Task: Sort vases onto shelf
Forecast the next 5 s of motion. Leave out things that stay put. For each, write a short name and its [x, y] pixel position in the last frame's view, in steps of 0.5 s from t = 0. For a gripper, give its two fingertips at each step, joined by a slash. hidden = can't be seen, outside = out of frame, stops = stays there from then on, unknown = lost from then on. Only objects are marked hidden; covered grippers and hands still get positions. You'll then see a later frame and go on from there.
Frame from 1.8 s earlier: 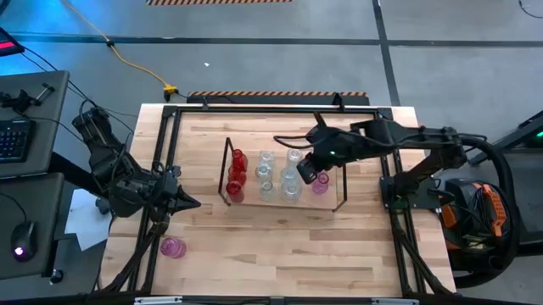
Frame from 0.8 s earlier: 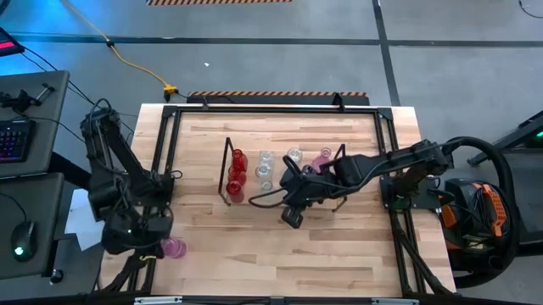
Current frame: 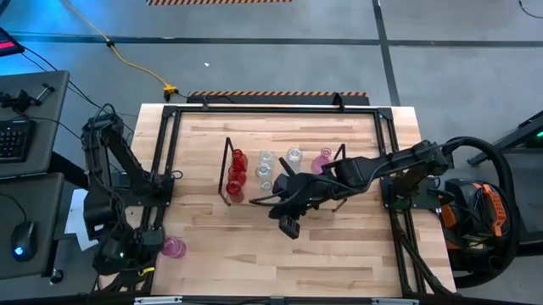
pink glass vase: [173, 247] [173, 247] [173, 247] [173, 247] [175, 248] [177, 248] [183, 247] [210, 246] [238, 245] [262, 240] [286, 235]
robot's left gripper: [154, 269]/[154, 269] [152, 264]/[152, 265] [158, 238]/[159, 246] [164, 236]/[165, 243] [162, 239]/[163, 246] [163, 242]/[163, 243] [176, 241]/[176, 243] [201, 239]/[201, 240] [228, 236]/[228, 237] [264, 237]/[264, 238] [282, 229]/[282, 230]
robot's right gripper: [270, 216]/[270, 214] [265, 214]/[266, 213] [266, 215]/[266, 214] [266, 215]/[266, 214] [266, 215]/[266, 214] [266, 215]/[266, 213] [269, 215]/[270, 213] [303, 215]/[304, 214] [323, 216]/[324, 215] [338, 223]/[339, 222] [352, 231]/[353, 229]

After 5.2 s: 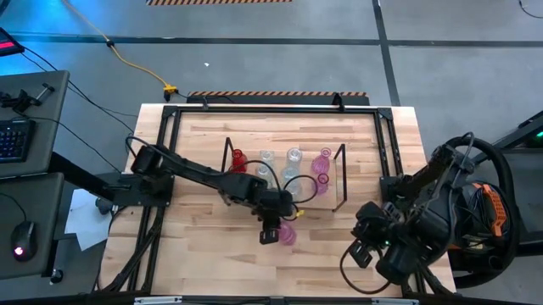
pink glass vase: [286, 233] [277, 241] [285, 236] [275, 232] stops
robot's left gripper: [280, 226]/[280, 227] [273, 231]/[273, 233] [281, 227]/[281, 230] [274, 224]/[274, 227] [274, 221]/[275, 224] [269, 206]/[269, 210] [213, 150]/[215, 153] [204, 152]/[207, 155] stops
robot's right gripper: [352, 232]/[353, 231] [348, 228]/[350, 226] [348, 227]/[349, 225] [348, 227]/[349, 225] [346, 228]/[347, 226] [307, 240]/[307, 238] [286, 237]/[285, 229] [276, 242]/[274, 232] [273, 235]/[272, 225] stops

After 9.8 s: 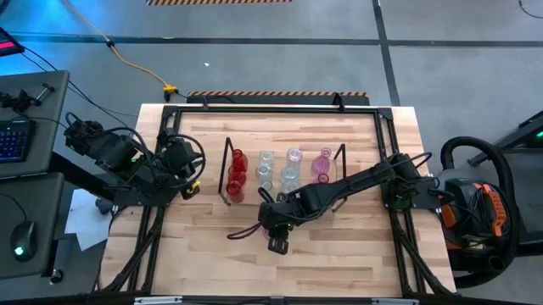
robot's right gripper: [269, 234]/[271, 226] [269, 237]/[271, 229] [272, 232]/[274, 224] [278, 227]/[281, 220] [290, 233]/[292, 226] [301, 235]/[302, 232] [310, 233]/[310, 232] [315, 226]/[315, 225] [317, 212]/[317, 212] [319, 201]/[319, 201] [318, 201]/[318, 201]

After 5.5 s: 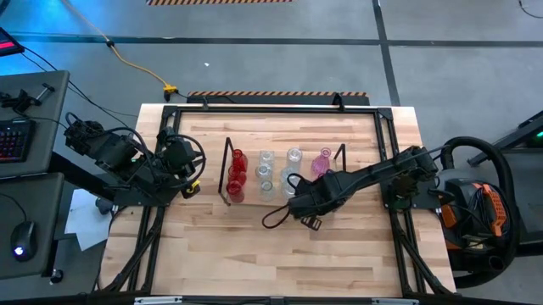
robot's left gripper: [204, 154]/[205, 158] [204, 155]/[206, 158] [204, 155]/[206, 159] [204, 155]/[206, 159] [204, 154]/[206, 158] [204, 153]/[206, 157] [204, 153]/[206, 157] [204, 153]/[206, 157] [204, 153]/[206, 157] [204, 153]/[206, 157] [193, 142]/[195, 146]
robot's right gripper: [318, 201]/[318, 200] [321, 197]/[321, 197] [320, 194]/[320, 193] [319, 195]/[320, 192] [318, 196]/[321, 192] [320, 195]/[322, 192] [320, 192]/[323, 189] [321, 193]/[323, 190] [321, 194]/[323, 190] [314, 187]/[317, 183] [305, 165]/[308, 161]

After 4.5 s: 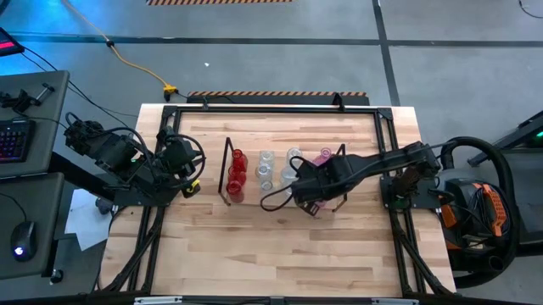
robot's left gripper: [204, 153]/[206, 157] [193, 142]/[195, 146] [177, 133]/[179, 137] [188, 149]/[189, 152] [207, 182]/[207, 185] [207, 180]/[206, 182] [207, 157]/[208, 159] [222, 150]/[223, 152] [206, 135]/[207, 136] [195, 130]/[196, 131] [192, 131]/[193, 133]
robot's right gripper: [314, 187]/[317, 183] [305, 165]/[308, 161] [348, 142]/[350, 139] [347, 153]/[348, 151] [364, 148]/[363, 146] [359, 156]/[359, 153] [358, 147]/[359, 145] [358, 149]/[359, 146] [360, 144]/[361, 141] [347, 153]/[348, 150] [348, 150]/[349, 148]

